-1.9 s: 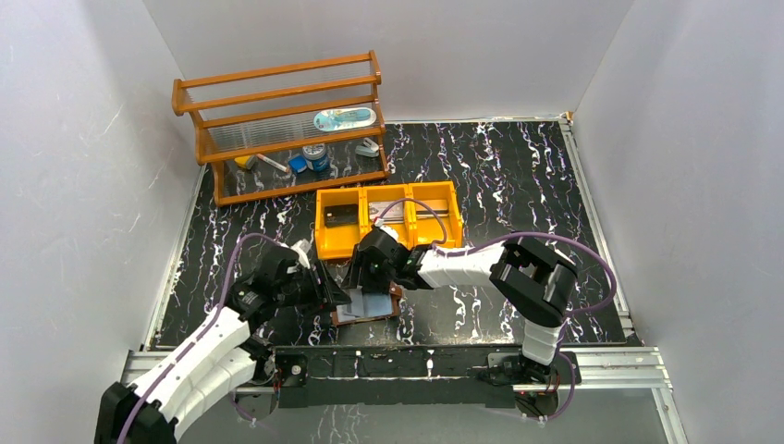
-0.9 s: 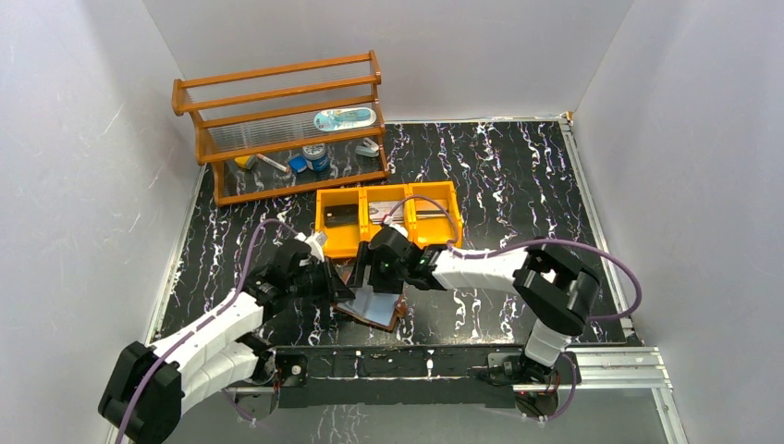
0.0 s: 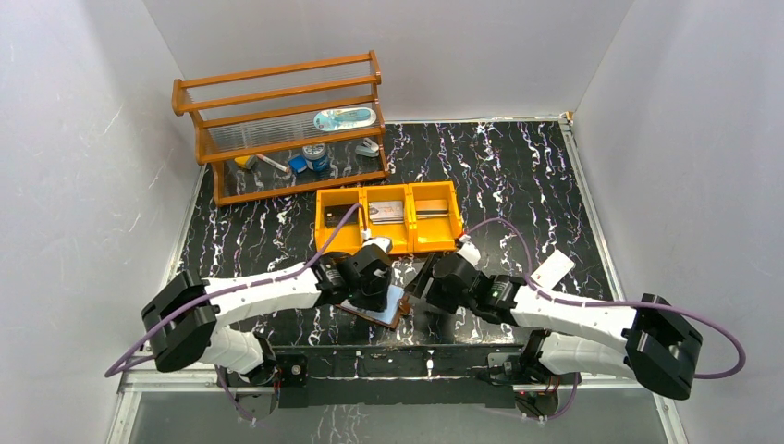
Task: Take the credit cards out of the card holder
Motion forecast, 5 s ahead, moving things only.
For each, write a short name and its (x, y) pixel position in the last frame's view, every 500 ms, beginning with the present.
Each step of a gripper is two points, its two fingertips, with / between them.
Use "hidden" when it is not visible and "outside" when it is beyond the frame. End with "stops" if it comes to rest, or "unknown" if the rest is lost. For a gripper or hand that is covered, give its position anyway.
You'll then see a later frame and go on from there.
robot's left gripper: (378, 301)/(386, 304) (363, 287)/(389, 292) (329, 279)/(356, 276) (319, 284)/(347, 278) (343, 286)/(366, 284) (366, 288)/(383, 286) (378, 300)/(390, 298) (383, 302)/(392, 299) (382, 304)/(386, 302) stops
robot's right gripper: (407, 288)/(428, 298) (408, 285)/(430, 296) (378, 282)/(399, 288) (369, 295)/(390, 299) (388, 292)/(407, 295) (393, 289)/(407, 290) stops

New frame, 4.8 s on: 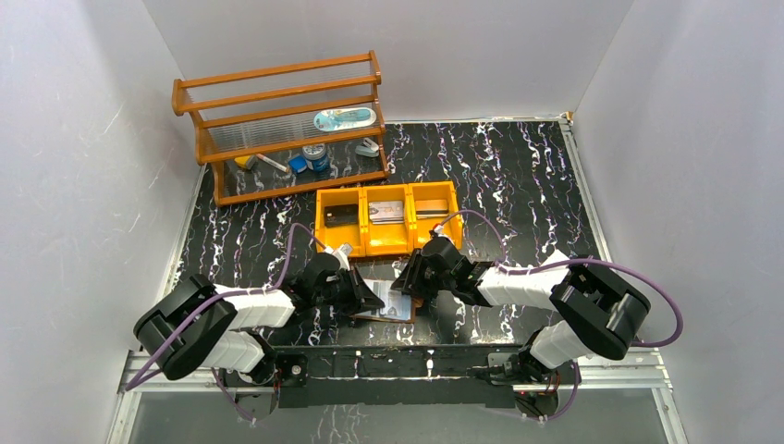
silver printed credit card: (392, 302) (387, 301) (383, 299) (381, 298) (381, 298) (377, 296) (371, 291) (361, 286) (353, 284) (350, 277) (369, 267)
robot's left gripper: (386, 303)/(386, 303) (381, 303)/(381, 303) (378, 301)/(378, 301) (377, 302)/(378, 301) (383, 303)/(386, 302) (378, 299)/(378, 299) (369, 294)/(369, 294) (358, 288)/(358, 288) (352, 290)/(352, 290) (348, 279)/(348, 279) (374, 271)/(374, 271)
robot's right gripper: (394, 287)/(405, 292) (393, 287)/(405, 292) (392, 289)/(406, 292) (386, 293)/(399, 296) (388, 293)/(400, 297) (388, 292)/(401, 296) (388, 285)/(403, 288) (371, 286)/(384, 288) (370, 285)/(390, 288) (387, 278)/(410, 279) (393, 265)/(406, 269)

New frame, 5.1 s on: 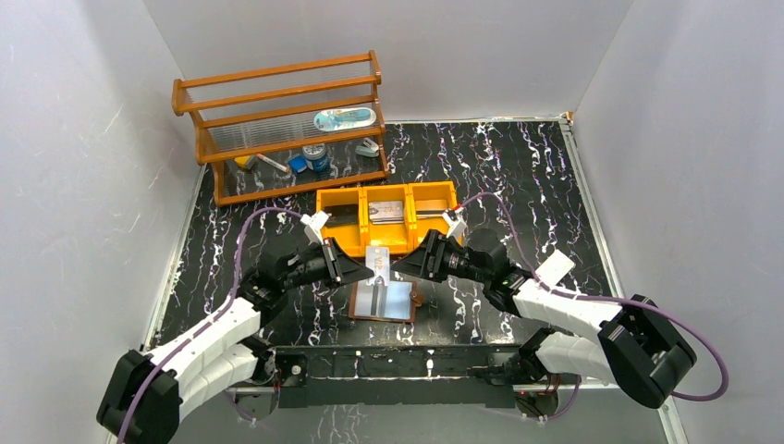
silver printed credit card: (377, 265) (383, 263) (383, 262) (384, 263) (394, 264) (402, 249) (396, 225) hidden hidden hidden hidden
robot's left gripper: (375, 271)/(375, 271) (380, 269)/(380, 269) (380, 270)/(380, 270) (379, 272)/(380, 272) (341, 252)/(364, 252) (295, 249)/(330, 247) (271, 248)/(308, 241) (260, 252)/(297, 243) stops
robot's right gripper: (393, 265)/(405, 269) (387, 262)/(392, 265) (387, 262)/(389, 263) (387, 264)/(387, 264) (396, 265)/(396, 265) (404, 238)/(404, 238) (393, 219)/(393, 219) (383, 214)/(383, 214) (389, 205)/(389, 205) stops

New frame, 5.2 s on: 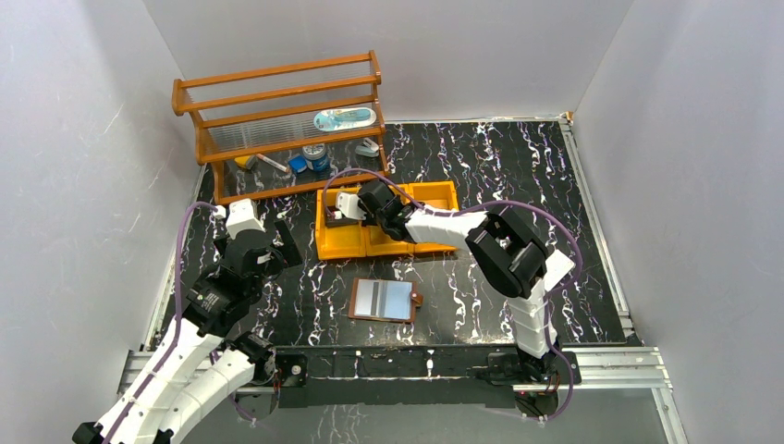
robot's left gripper: (256, 252)/(293, 242) (256, 252)/(293, 242) (257, 252)/(294, 242) (258, 253)/(296, 243) (272, 252)/(307, 246) (313, 262)/(336, 261) (348, 288)/(360, 286) (360, 302)/(368, 301) (369, 308)/(373, 308) (356, 299)/(366, 299) (358, 299)/(366, 300)
robot's right gripper: (388, 206)/(388, 201) (384, 213)/(387, 198) (380, 212)/(388, 194) (373, 238)/(391, 230) (368, 288)/(381, 289) (372, 297)/(383, 299) (374, 300)/(381, 303) stops

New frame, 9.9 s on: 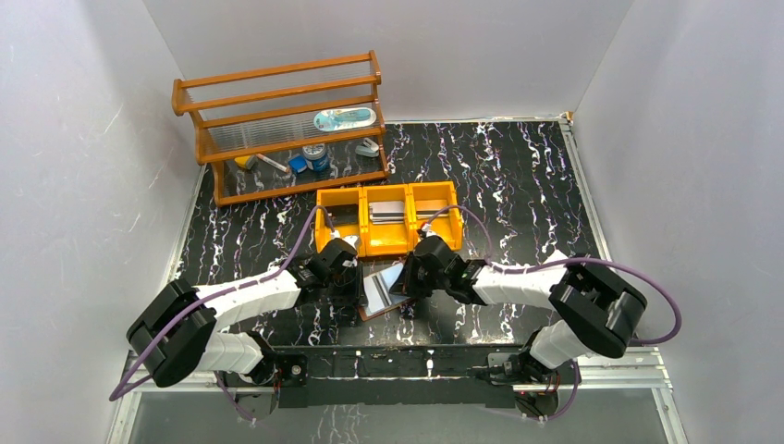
robot's left gripper: (365, 302)/(368, 302) (365, 302)/(368, 302) (365, 302)/(368, 302) (364, 302)/(368, 302) (372, 282)/(383, 283) (371, 298)/(379, 298) (371, 299)/(378, 299) (371, 299)/(377, 299) stops

